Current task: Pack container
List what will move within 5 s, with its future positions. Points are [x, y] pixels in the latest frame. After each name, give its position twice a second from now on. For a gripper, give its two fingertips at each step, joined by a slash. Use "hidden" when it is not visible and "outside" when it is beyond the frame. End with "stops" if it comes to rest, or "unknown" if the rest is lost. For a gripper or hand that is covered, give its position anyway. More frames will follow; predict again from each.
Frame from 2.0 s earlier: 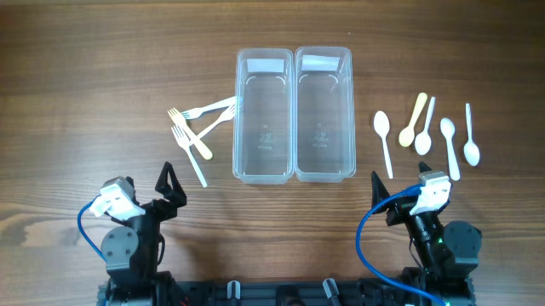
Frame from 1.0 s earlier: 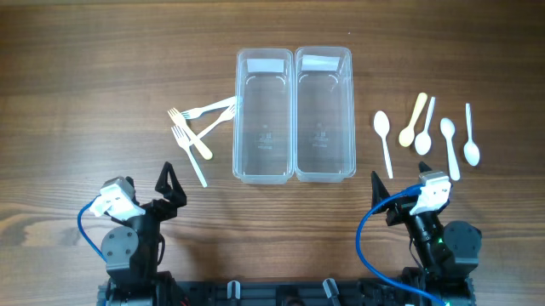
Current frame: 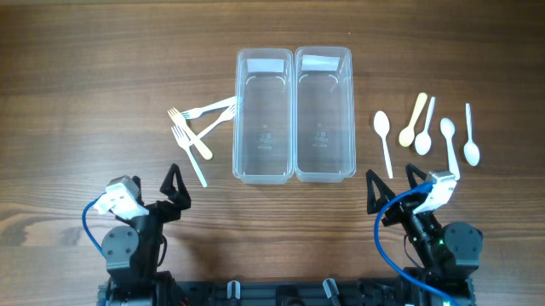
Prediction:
white plastic spoon: [383, 141] [383, 141] [383, 141] [383, 141] [383, 141] [383, 141] [383, 141] [382, 141] [388, 129] [355, 100] [323, 123]
robot's left gripper: [139, 177]/[175, 166] [130, 170]/[168, 155] [128, 141]/[168, 124] [135, 147]/[173, 131] stops
robot's right gripper: [370, 172]/[405, 166] [377, 145]/[413, 145] [382, 111]/[421, 117] [373, 132]/[409, 139] [379, 139]/[406, 143] [375, 146]/[395, 147] [377, 149]/[385, 149] [382, 149]/[384, 149] [388, 146]/[389, 146] [342, 103]/[343, 103] [310, 118]/[321, 117]

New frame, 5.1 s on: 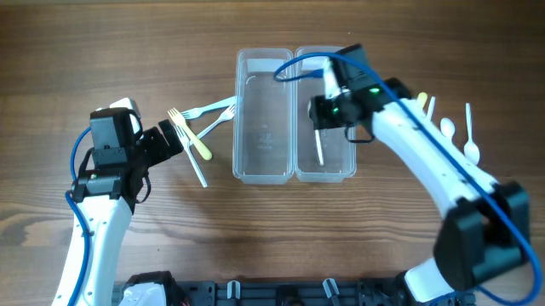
yellow plastic spoon: [413, 121] [413, 121] [413, 121] [413, 121] [410, 124] [385, 97] [344, 108] [305, 151] stops
robot's right gripper: [315, 111]/[334, 110] [416, 91]/[442, 98] [404, 113]/[425, 120] [400, 120]/[416, 126] [407, 128]/[409, 129] [394, 88]/[396, 89] [324, 113]/[325, 113] [333, 102]/[359, 103] [433, 97]/[460, 108] [419, 116]/[440, 125] [423, 127]/[423, 127]

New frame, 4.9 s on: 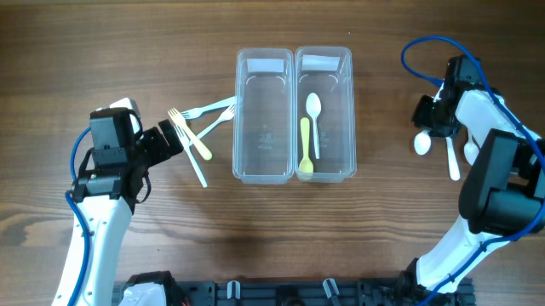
white plastic spoon: [427, 129] [424, 111] [352, 113] [324, 134] [329, 139] stops
white wide-handled plastic spoon: [450, 148] [450, 148] hidden [450, 148] [450, 148] [450, 148] [450, 148] [450, 148] [448, 152] [404, 126] [350, 92]
robot's right gripper: [422, 124]/[426, 126] [424, 105]/[425, 105] [350, 97]/[350, 97] [329, 102]/[348, 101] [456, 84]/[480, 91] [440, 119]/[467, 124] [439, 129]/[469, 132] [436, 139]/[457, 144] [446, 153]/[448, 155] [431, 124]/[434, 125] [347, 86]/[349, 86]

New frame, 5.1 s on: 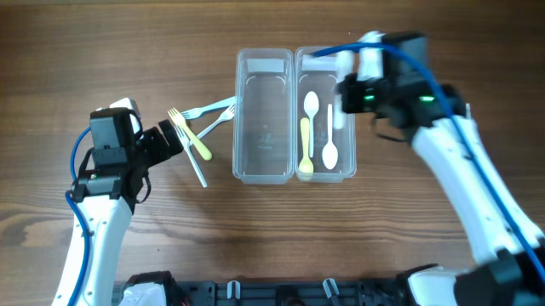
white wide-handled plastic spoon: [342, 88] [325, 135] stops
white plastic spoon: [471, 138] [471, 138] [471, 138] [471, 138] [470, 138] [464, 136] [426, 116] [334, 101] [322, 131] stops
robot's left gripper: [135, 147]/[173, 131] [135, 147]/[173, 131] [135, 147]/[173, 131] [135, 147]/[173, 131] [135, 147]/[173, 131] [135, 147]/[173, 131] [135, 147]/[173, 131] [134, 147]/[173, 131] [134, 147]/[173, 131] [154, 156]/[188, 137] [150, 163]/[184, 138]
robot's right gripper: [334, 91]/[336, 91] [309, 102]/[325, 100] [464, 78]/[492, 90] [462, 125]/[488, 134] [461, 127]/[485, 134] [464, 139]/[465, 139] [430, 101]/[430, 101] [322, 105]/[323, 105] [322, 85]/[354, 84] [436, 85]/[477, 106] [441, 87]/[480, 111]

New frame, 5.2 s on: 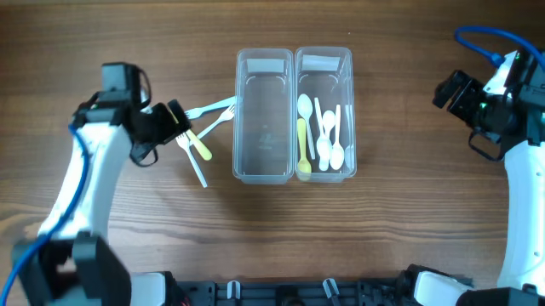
white plastic fork: [188, 154] [188, 154] [188, 154] [188, 154] [185, 161] [207, 133] [258, 120] [277, 132] [273, 137] stops
robot's left gripper: [153, 146]/[188, 124] [176, 157]/[200, 148] [177, 156]/[193, 150] [179, 158]/[192, 153] [185, 160]/[185, 160] [195, 145]/[195, 145] [274, 104]/[274, 104] [260, 109]/[287, 114] [178, 108]/[209, 99] [185, 134]/[204, 126] [180, 145]/[198, 136]
robot's right gripper: [438, 89]/[477, 114] [433, 95]/[470, 119] [430, 98]/[467, 122] [429, 99]/[466, 123] [429, 99]/[465, 124] stops

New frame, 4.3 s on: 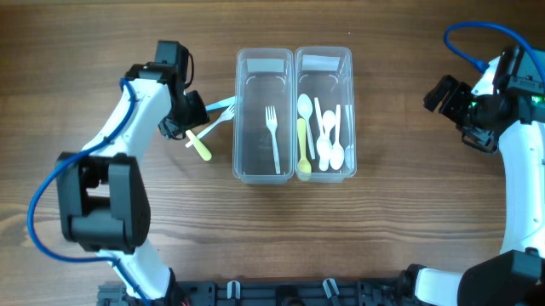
yellow plastic fork: [190, 134] [188, 136] [185, 138] [199, 122] [241, 133] [283, 143] stops
white wide-handled plastic fork: [209, 107] [209, 107] [209, 107] [217, 85] [215, 71] [213, 58] stops
white plastic fork: [214, 124] [214, 124] [215, 125] [215, 125] hidden hidden [215, 125] [215, 125] [215, 125] [210, 121] [202, 101]
robot's left gripper: [182, 131]/[202, 122] [184, 143]/[203, 135] [185, 141]/[187, 140] [198, 122]/[199, 122] [264, 106]/[264, 106] [231, 107]/[265, 113] [175, 101]/[201, 104] [202, 121]/[218, 127] [202, 123]/[215, 131] [204, 120]/[211, 124] [197, 131]/[197, 131]

